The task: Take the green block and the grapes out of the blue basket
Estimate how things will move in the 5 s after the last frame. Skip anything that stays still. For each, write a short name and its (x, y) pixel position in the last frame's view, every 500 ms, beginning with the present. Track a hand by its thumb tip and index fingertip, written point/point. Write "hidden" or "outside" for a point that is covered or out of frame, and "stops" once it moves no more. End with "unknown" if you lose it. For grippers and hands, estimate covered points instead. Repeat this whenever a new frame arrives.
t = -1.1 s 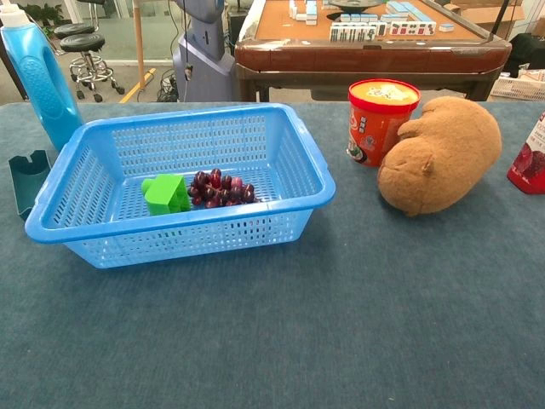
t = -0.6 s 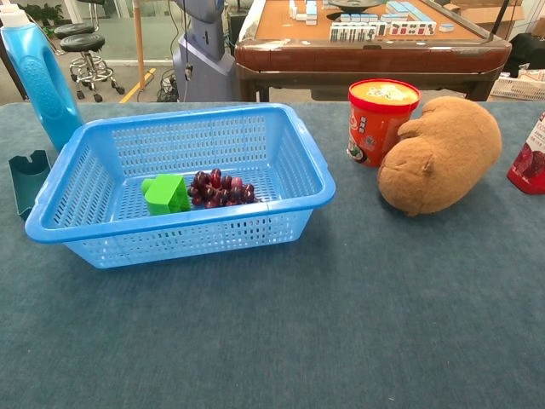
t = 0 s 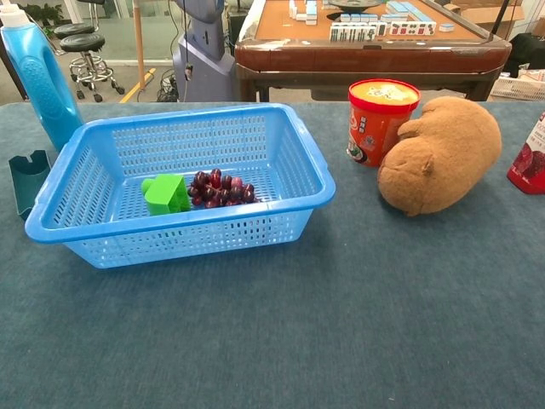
green toy block: (166, 196) (166, 196) (166, 196) (166, 196) (166, 197) (163, 183) (104, 135) (22, 97) (2, 160) (9, 199) hidden
dark teal container: (31, 183) (31, 183) (31, 183) (31, 183) (31, 183) (31, 183) (31, 183) (31, 183) (29, 185) (27, 188) (48, 176)
five-fingered robot hand: outside (96, 144)/(143, 89) (122, 184)/(174, 133) (132, 209)/(182, 162) (144, 217)/(185, 174) (145, 199)/(172, 157) (88, 151)/(104, 105) (15, 101)/(20, 51) outside (10, 174)/(42, 125) (58, 127)/(105, 56)

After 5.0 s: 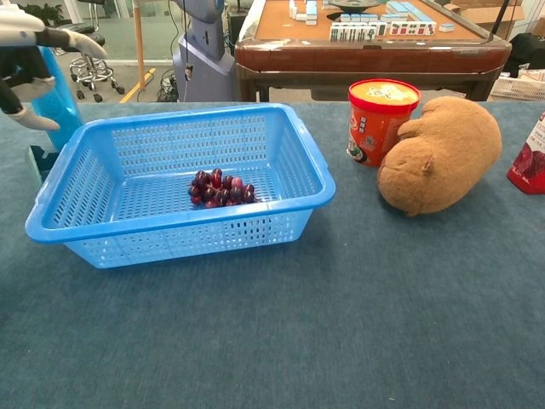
bunch of purple grapes: (224, 195) (224, 195) (224, 195) (224, 195) (223, 196) (213, 200) (188, 191) (139, 139) (51, 107) (37, 140) (61, 168)
dark teal container: (48, 176) (45, 176) (38, 179) (29, 186) (32, 183) (32, 183) (32, 183) (32, 183) (32, 183) (38, 180) (47, 176)
five-fingered robot hand: (58, 127)/(105, 56) (147, 163)/(200, 111) (176, 192)/(230, 149) (193, 200)/(244, 160) (199, 213)/(240, 183) (192, 216)/(227, 190) (187, 205)/(218, 175) (143, 149)/(162, 114) (56, 118)/(71, 82) (12, 133)/(32, 88) (0, 135)/(25, 67)

